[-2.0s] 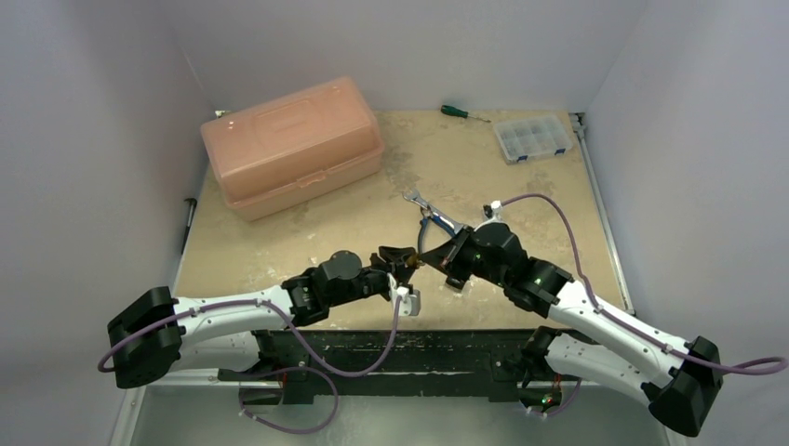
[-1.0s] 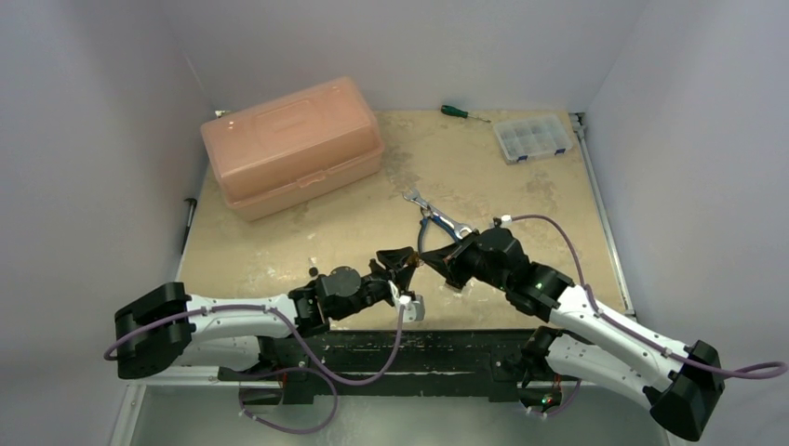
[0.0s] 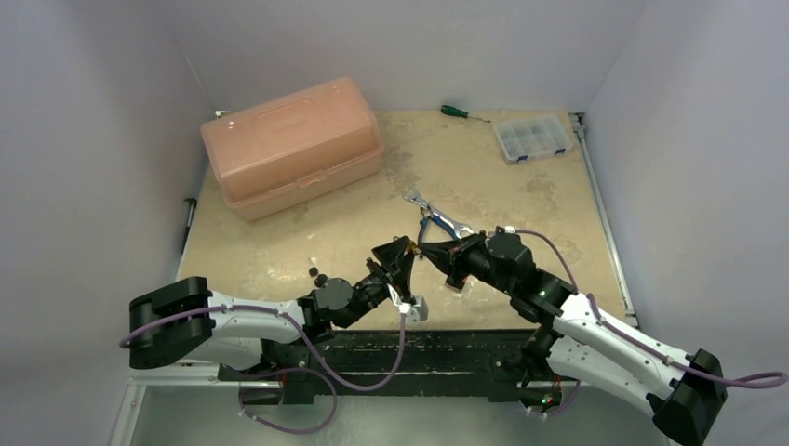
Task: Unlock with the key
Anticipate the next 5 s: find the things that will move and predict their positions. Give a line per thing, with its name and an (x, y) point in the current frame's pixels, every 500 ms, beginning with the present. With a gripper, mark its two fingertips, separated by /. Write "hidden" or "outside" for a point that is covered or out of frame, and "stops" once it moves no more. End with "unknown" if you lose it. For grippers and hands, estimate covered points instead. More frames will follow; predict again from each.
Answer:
brass padlock: (408, 246) (406, 243) (407, 240) (409, 245) (412, 257) (413, 258) (413, 256) (412, 255) (413, 254) (433, 247) (436, 250)
robot's left gripper: (409, 240)/(413, 250) (406, 237)/(411, 246) (404, 234)/(408, 244) (414, 236)/(416, 248) (423, 252)/(423, 265) (423, 250)/(424, 263) (424, 249)/(424, 262) (424, 249)/(424, 262) (422, 246)/(423, 260) (417, 228)/(421, 251) (421, 238)/(423, 257)
robot's right gripper: (420, 249)/(420, 249) (414, 250)/(414, 250) (412, 241)/(415, 257) (432, 248)/(451, 248) (418, 251)/(440, 246) (422, 255)/(438, 250) (417, 262)/(433, 258) (418, 255)/(433, 253) (421, 252)/(424, 252) (439, 247)/(442, 246) (433, 255)/(435, 254)

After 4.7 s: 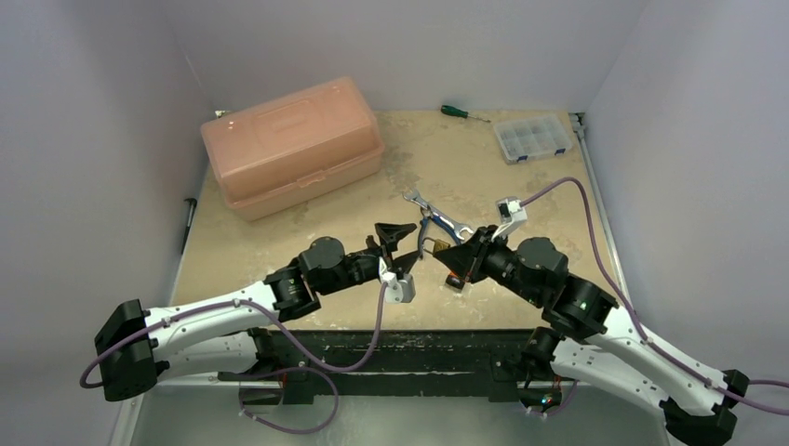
brass padlock: (438, 246) (434, 251) (431, 256) (427, 257) (422, 257) (422, 261) (423, 264) (422, 266) (421, 267) (419, 267) (407, 269)
robot's left gripper: (416, 229)/(421, 252) (422, 244)/(423, 255) (424, 250)/(424, 261) (425, 254)/(424, 267) (421, 243)/(423, 262) (419, 246)/(421, 260) (415, 241)/(418, 255) (415, 240)/(418, 254) (416, 240)/(418, 255) (414, 235)/(417, 253) (402, 210)/(411, 229)
robot's right gripper: (439, 251)/(441, 251) (432, 255)/(434, 254) (432, 261)/(434, 260) (433, 266)/(435, 264) (427, 263)/(428, 261) (427, 263)/(429, 261) (426, 272)/(428, 270) (424, 276)/(426, 274) (422, 277)/(424, 275) (419, 274)/(421, 273) (408, 273)/(410, 272)

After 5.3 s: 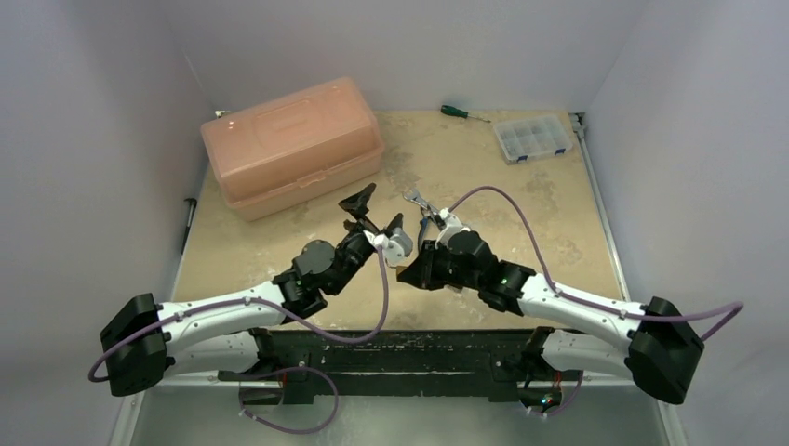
brass padlock: (399, 270) (385, 262) (368, 251) (364, 248) stops
robot's left gripper: (376, 186)/(401, 213) (345, 161)/(389, 176) (347, 166)/(388, 179) (346, 164)/(387, 177) (345, 163)/(386, 176) (345, 163)/(386, 176) (345, 164)/(385, 177) (344, 163)/(384, 176) (349, 156)/(388, 170) (339, 205)/(375, 215) (319, 240)/(354, 246)
robot's right gripper: (401, 275)/(403, 275) (386, 269)/(389, 269) (367, 253)/(369, 253) (353, 244)/(355, 245) (349, 243)/(357, 247) (345, 238)/(365, 247) (354, 234)/(380, 241) (376, 222)/(407, 227) (436, 252)/(470, 264) (442, 266)/(475, 277) (447, 272)/(469, 278)

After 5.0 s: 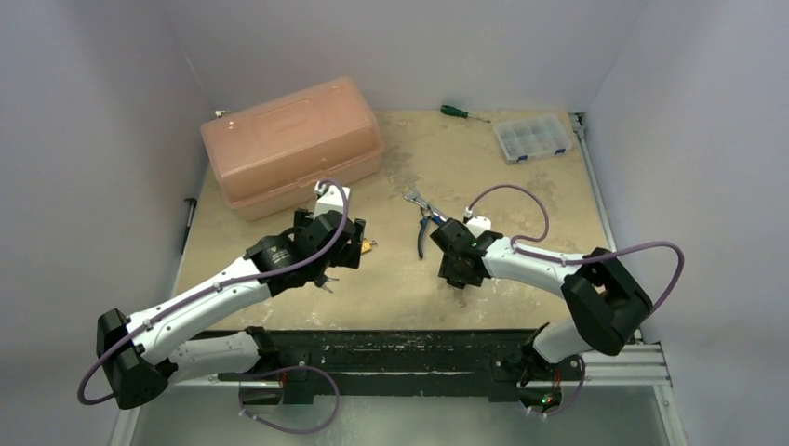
bunch of black-headed keys: (324, 282) (324, 282) (324, 282) (324, 282) (324, 282) hidden (323, 281) (334, 274) (347, 269) (361, 263) (377, 258)
robot's left gripper: (318, 241)/(353, 247) (315, 257)/(350, 256) (306, 263)/(340, 258) (306, 264)/(338, 256) (298, 265)/(325, 254) (307, 278)/(329, 270) (313, 274)/(320, 271) (323, 267)/(323, 267) (338, 263)/(338, 263) (358, 255)/(358, 255) (376, 250)/(376, 250)
robot's right gripper: (449, 273)/(467, 277) (447, 267)/(463, 270) (459, 261)/(474, 266) (453, 257)/(480, 269) (457, 248)/(489, 261) (461, 244)/(493, 256) (459, 246)/(491, 257) (456, 246)/(488, 256) (450, 233)/(480, 240) (436, 237)/(463, 240) (413, 251)/(428, 262)

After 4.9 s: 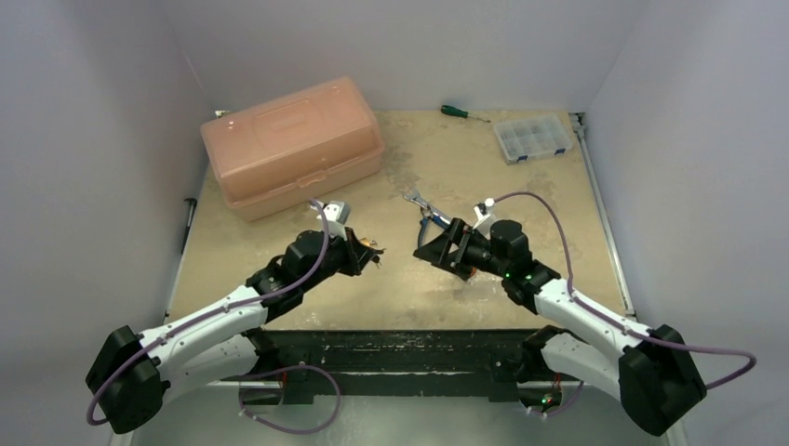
bunch of black-headed keys: (376, 257) (383, 259) (387, 261) (388, 261) (390, 262) (391, 262) (401, 245) (412, 229) (423, 222) stops
robot's left gripper: (374, 250)/(374, 250) (382, 252)/(382, 252) (386, 255)/(386, 255) (387, 257)/(387, 257) (387, 258)/(387, 258) (388, 261)/(389, 261) (387, 253)/(400, 262) (388, 238)/(399, 251) (401, 215)/(409, 228) (414, 207)/(419, 217) (423, 208)/(427, 216)
robot's right gripper: (416, 251)/(432, 261) (396, 245)/(406, 266) (391, 235)/(398, 255) (391, 239)/(396, 253) (393, 245)/(395, 249) (394, 245)/(394, 245) (399, 228)/(399, 228) (420, 203)/(420, 203) (437, 193)/(437, 193) stops

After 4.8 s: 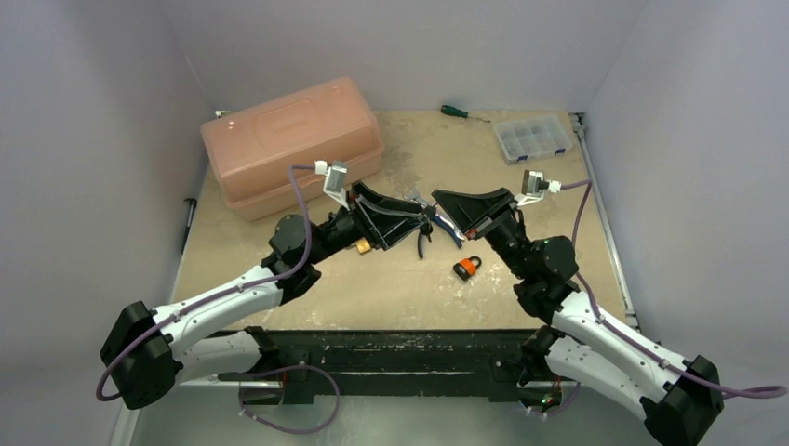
bunch of black-headed keys: (428, 223) (427, 225) (427, 227) (426, 232) (425, 240) (425, 245) (424, 246) (423, 244) stops
robot's left gripper: (421, 208)/(424, 217) (428, 211)/(429, 212) (428, 212)/(428, 212) (432, 223)/(432, 223) (431, 230)/(431, 230) (431, 236)/(431, 236) (430, 229)/(431, 239) (420, 222)/(424, 236) (424, 226)/(428, 236) (427, 229)/(430, 237) (429, 233)/(430, 235)
robot's right gripper: (439, 191)/(439, 191) (436, 193)/(436, 193) (446, 191)/(455, 183) (435, 204)/(448, 195) (434, 235)/(440, 222) (437, 230)/(438, 226) (436, 230)/(436, 230) (436, 229)/(436, 229) (435, 223)/(435, 223) stops

